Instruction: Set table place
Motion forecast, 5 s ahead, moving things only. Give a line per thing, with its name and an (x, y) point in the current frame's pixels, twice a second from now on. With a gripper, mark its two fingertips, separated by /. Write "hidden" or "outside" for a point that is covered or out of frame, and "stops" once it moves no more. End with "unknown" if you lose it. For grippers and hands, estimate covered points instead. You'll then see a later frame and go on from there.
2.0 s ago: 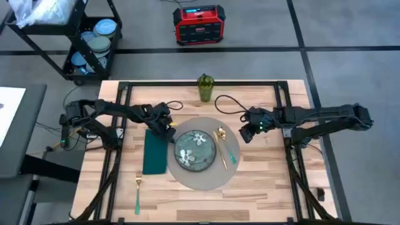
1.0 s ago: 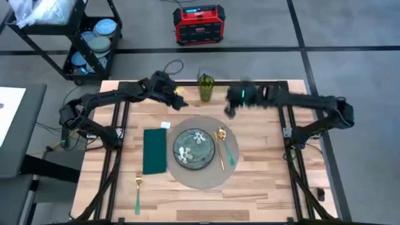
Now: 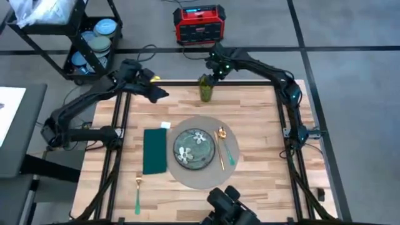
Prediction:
green drinking glass: (206, 88) (220, 91) (236, 104) (235, 112) (234, 110) stops
left gripper: (168, 96)/(169, 94) (162, 104)/(162, 102) (157, 104)/(157, 102) (157, 103)/(157, 101) (157, 103)/(157, 101) (151, 109)/(152, 107) (145, 134)/(147, 131) (142, 164)/(146, 161) (139, 190)/(147, 189) (136, 195)/(144, 195) (134, 194)/(143, 194)
right gripper: (208, 81)/(212, 87) (221, 89)/(224, 93) (237, 100)/(240, 103) (237, 106)/(240, 108) (236, 104)/(239, 107) (237, 93)/(242, 96) (257, 82)/(261, 85) (269, 81)/(274, 85) (269, 86)/(274, 89) stops

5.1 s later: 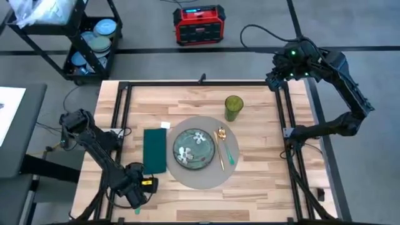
gold fork with teal handle: (138, 193) (138, 193) hidden hidden (139, 192) (154, 153) (155, 150) stops
left gripper: (134, 194)/(143, 194) (135, 195)/(142, 195) (136, 196)/(141, 196) (137, 194)/(141, 194) (138, 193)/(141, 193) (153, 155)/(155, 155) (154, 151)/(156, 151) (153, 149)/(157, 149) (156, 143)/(162, 142) (160, 134)/(166, 131) (163, 124)/(165, 120)
right gripper: (269, 88)/(274, 92) (269, 89)/(274, 92) (267, 89)/(273, 92) (267, 91)/(272, 94) (266, 92)/(271, 96) (269, 94)/(274, 97) (271, 95)/(276, 98) (271, 95)/(276, 98) (279, 88)/(282, 94) (283, 87)/(284, 95) (259, 119)/(261, 123)

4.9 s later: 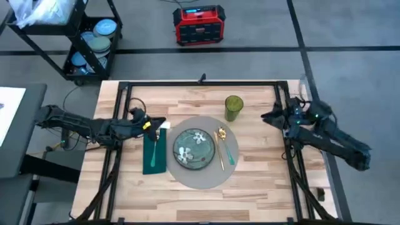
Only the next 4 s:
left gripper: (164, 122)/(166, 118) (159, 134)/(161, 129) (158, 137)/(159, 131) stops
right gripper: (261, 116)/(262, 121) (253, 129)/(255, 134) (249, 133)/(249, 138) stops

